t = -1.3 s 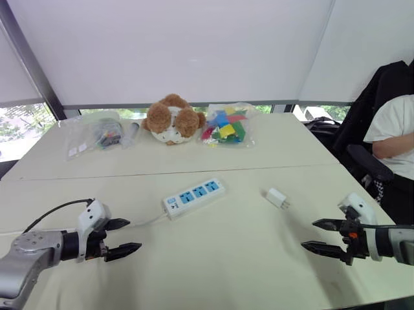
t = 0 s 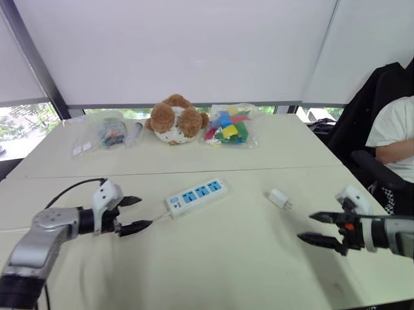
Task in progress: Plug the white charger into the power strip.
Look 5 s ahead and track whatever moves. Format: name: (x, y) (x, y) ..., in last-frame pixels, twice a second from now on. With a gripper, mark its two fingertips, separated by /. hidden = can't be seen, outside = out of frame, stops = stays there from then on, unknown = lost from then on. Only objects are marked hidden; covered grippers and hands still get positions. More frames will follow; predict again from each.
white power strip with blue sockets: (197, 198) (198, 198) (201, 203) (204, 210) (206, 212) (208, 214) (210, 213) (213, 215) (212, 220) (208, 220) (206, 222)
white charger: (280, 199) (280, 199) (280, 199) (281, 199) (283, 200) (284, 200) (275, 191) (245, 186) (233, 192) (224, 203) (225, 205)
left gripper: (153, 222)/(142, 200) (180, 218)/(171, 197) (185, 219)/(177, 197) (183, 224)/(179, 200) (186, 228)/(181, 204) (188, 231)/(182, 207) (190, 231)/(184, 207) (192, 230)/(187, 206) (188, 231)/(187, 206) (184, 231)/(184, 206) (183, 233)/(182, 208)
right gripper: (296, 235)/(309, 216) (280, 217)/(291, 198) (290, 205)/(303, 186) (293, 192)/(305, 176) (281, 198)/(290, 186) (273, 203)/(281, 194) (268, 196)/(274, 184) (238, 189)/(244, 177) (225, 193)/(232, 182) (217, 205)/(224, 194) (218, 207)/(224, 196)

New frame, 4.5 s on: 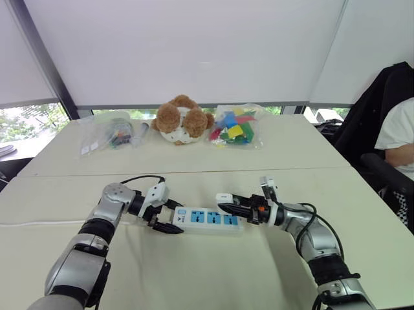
white power strip with blue sockets: (208, 220) (206, 222) (205, 223) (204, 225) (203, 228) (205, 229) (208, 229) (210, 230) (210, 229) (209, 219) (208, 210)
white charger: (224, 203) (225, 205) (225, 207) (225, 211) (227, 213) (229, 215) (231, 216) (233, 217) (234, 218) (231, 206) (228, 196)
left gripper: (184, 231)/(184, 206) (183, 233)/(182, 208) (181, 234)/(181, 210) (181, 237)/(179, 211) (179, 240)/(179, 214) (181, 241)/(180, 215) (184, 241)/(184, 214) (186, 241)/(186, 214) (188, 240)/(188, 214) (188, 232)/(184, 208) (189, 225)/(182, 202)
right gripper: (217, 205)/(224, 194) (218, 207)/(224, 196) (218, 208)/(224, 198) (218, 213)/(224, 202) (223, 223)/(226, 203) (221, 216)/(223, 200) (220, 212)/(222, 201) (223, 216)/(223, 205) (224, 218)/(224, 207) (246, 223)/(249, 202) (265, 228)/(270, 198)

